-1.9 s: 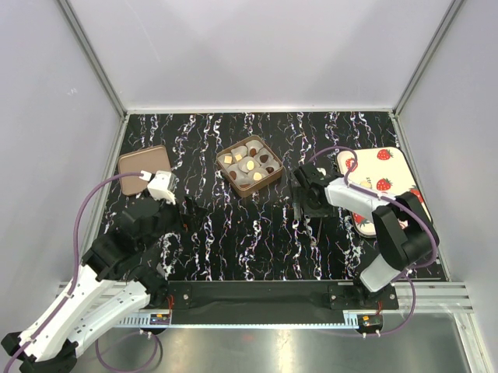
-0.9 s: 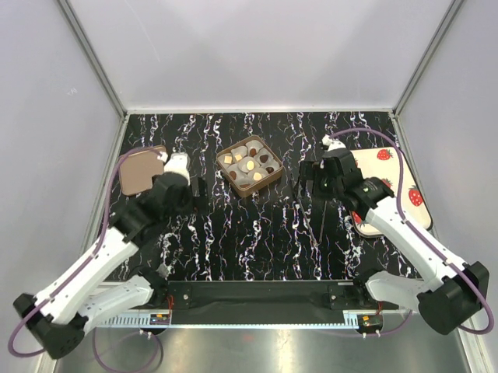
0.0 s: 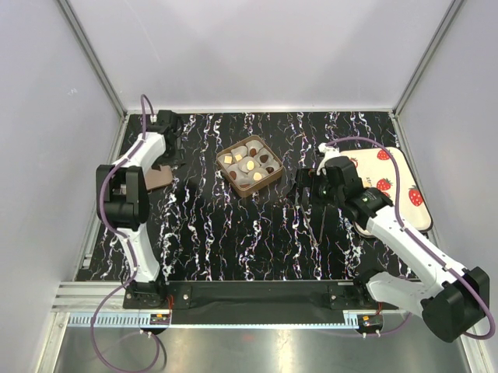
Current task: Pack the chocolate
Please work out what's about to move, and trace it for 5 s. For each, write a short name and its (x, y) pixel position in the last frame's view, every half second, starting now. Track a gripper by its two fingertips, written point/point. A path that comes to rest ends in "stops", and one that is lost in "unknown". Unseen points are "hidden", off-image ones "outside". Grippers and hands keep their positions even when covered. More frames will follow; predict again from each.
brown square tin lid: (145, 169) (145, 169) (149, 165) (167, 154) (217, 171) (230, 193) (232, 199) (232, 197) (227, 191) (212, 167) (215, 138)
robot's left gripper: (160, 170)/(177, 166) (166, 176)/(178, 174) (175, 177)/(175, 177) (184, 153)/(184, 153) (222, 196)/(222, 196) (226, 217)/(226, 217) (227, 222)/(227, 222) (229, 221)/(229, 221) (226, 204)/(227, 204) (177, 129)/(200, 123) (158, 130)/(180, 119)
robot's right gripper: (288, 196)/(312, 195) (287, 195)/(310, 194) (287, 196)/(310, 195) (279, 190)/(299, 187) (268, 173)/(281, 149) (271, 186)/(275, 157) (255, 195)/(250, 168) (246, 203)/(238, 184) (245, 191)/(245, 190) (237, 194)/(237, 192) (239, 130)/(239, 129)

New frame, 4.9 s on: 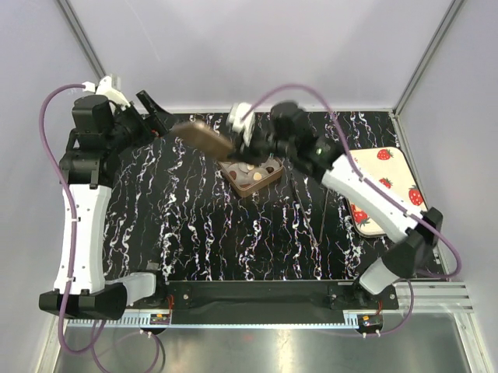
brown square tin lid: (204, 140) (246, 133) (246, 135) (244, 146) (247, 149) (248, 151) (252, 147) (255, 153) (256, 156) stops
robot's left gripper: (154, 130)/(176, 118) (177, 143)/(195, 133) (196, 147)/(214, 139) (203, 150)/(219, 141) (207, 151)/(222, 142) (211, 153)/(225, 144) (209, 153)/(225, 144) (209, 153)/(225, 145) (211, 154)/(227, 146) stops
robot's right gripper: (228, 154)/(229, 153) (259, 135)/(260, 135) (261, 133)/(261, 134) (258, 142)/(259, 143) (262, 145)/(262, 145) (263, 147)/(263, 148) (268, 149)/(268, 150) (272, 151)/(272, 152) (272, 156)/(273, 158) (274, 154)/(276, 159) (279, 154)/(283, 159)

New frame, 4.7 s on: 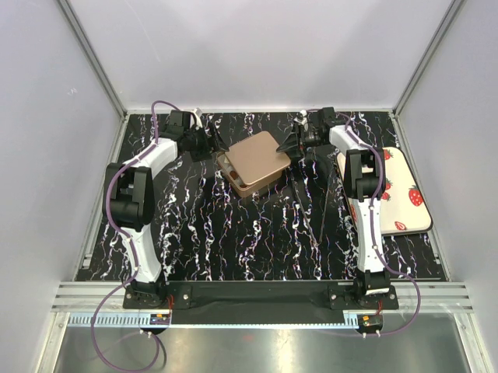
brown square tin lid: (258, 158) (255, 158) (253, 158) (251, 159) (252, 159) (249, 159) stops
robot's right gripper: (277, 152)/(279, 158) (280, 155)/(283, 158) (274, 155)/(276, 157) (272, 154)/(274, 156) (273, 155)/(275, 158) (269, 156)/(271, 158) (269, 156)/(271, 158) (267, 155)/(270, 157) (266, 154)/(269, 157) (263, 152)/(269, 156) (261, 147)/(269, 152)

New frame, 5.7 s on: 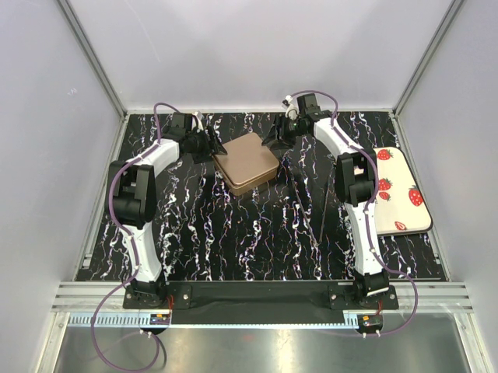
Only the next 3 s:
robot's left gripper: (212, 159)/(225, 153) (212, 159)/(225, 153) (206, 156)/(221, 150) (215, 150)/(225, 145) (213, 155)/(225, 148) (188, 126)/(210, 123) (177, 172)/(201, 176)
robot's right gripper: (262, 145)/(270, 149) (260, 146)/(267, 149) (266, 144)/(272, 146) (257, 155)/(257, 155) (258, 156)/(259, 157) (273, 142)/(293, 144) (309, 165)/(334, 167)

